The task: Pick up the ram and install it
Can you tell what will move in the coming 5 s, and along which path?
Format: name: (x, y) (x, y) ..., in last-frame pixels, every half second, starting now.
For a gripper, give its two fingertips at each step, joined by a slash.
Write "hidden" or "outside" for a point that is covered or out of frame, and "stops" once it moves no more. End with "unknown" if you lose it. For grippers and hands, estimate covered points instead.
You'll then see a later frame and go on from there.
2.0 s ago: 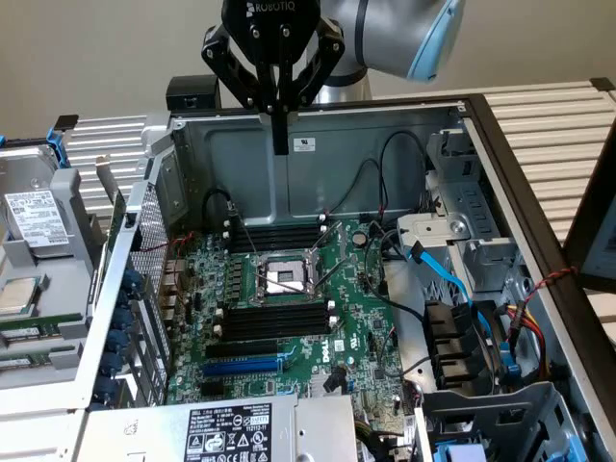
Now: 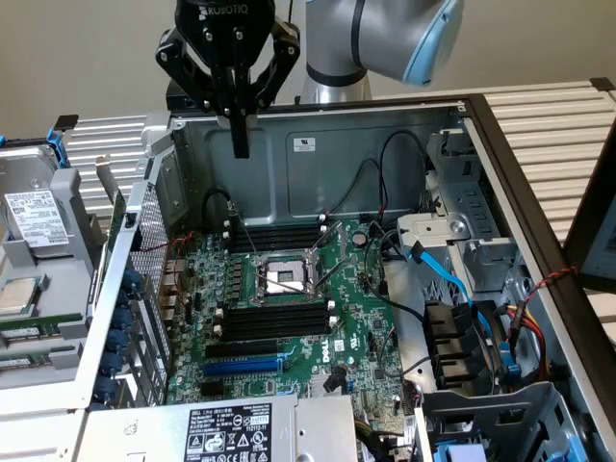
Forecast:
black Robotiq two-finger gripper: (238, 157)/(245, 157) (215, 159)/(223, 159) (192, 161)/(200, 161) (169, 162)/(177, 162) (146, 164)/(154, 164) (120, 166)/(129, 166) (95, 168)/(104, 167) (73, 170)/(81, 169) (64, 171)/(72, 170) (58, 172)/(66, 170) (51, 172)/(60, 171)

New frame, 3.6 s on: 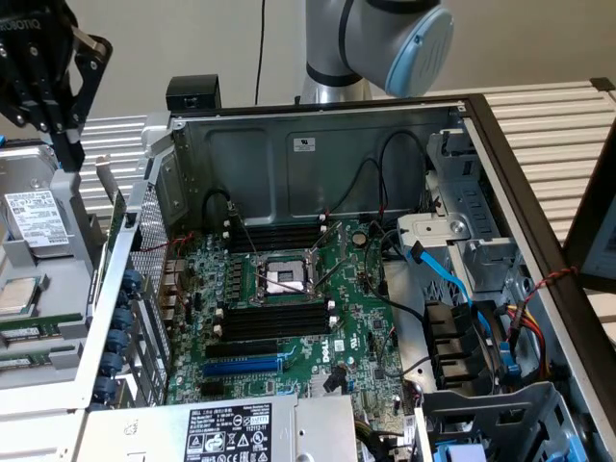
black Robotiq two-finger gripper: (68, 170)/(77, 169) (62, 171)/(71, 170) (56, 172)/(65, 170) (50, 173)/(59, 171) (44, 173)/(53, 171) (38, 173)/(46, 171) (31, 173)/(40, 171) (24, 172)/(33, 171) (18, 172)/(27, 171) (13, 171)/(20, 170) (7, 170)/(14, 169)

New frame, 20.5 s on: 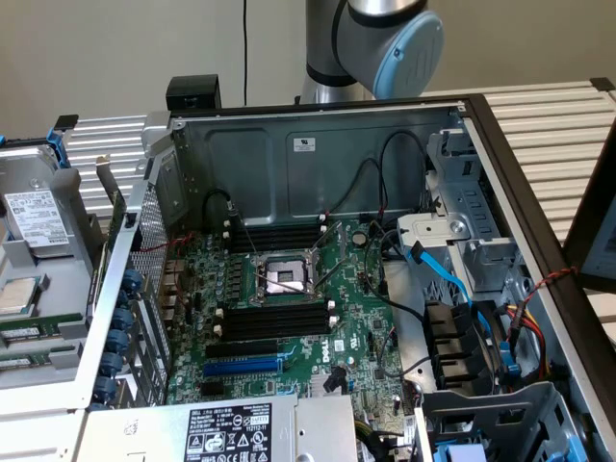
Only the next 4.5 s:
black Robotiq two-finger gripper: outside outside outside (0, 271)/(6, 248) (2, 279)/(10, 255) (4, 287)/(13, 263) (7, 295)/(16, 271) (9, 304)/(19, 279) (11, 312)/(21, 287) (13, 320)/(24, 295)

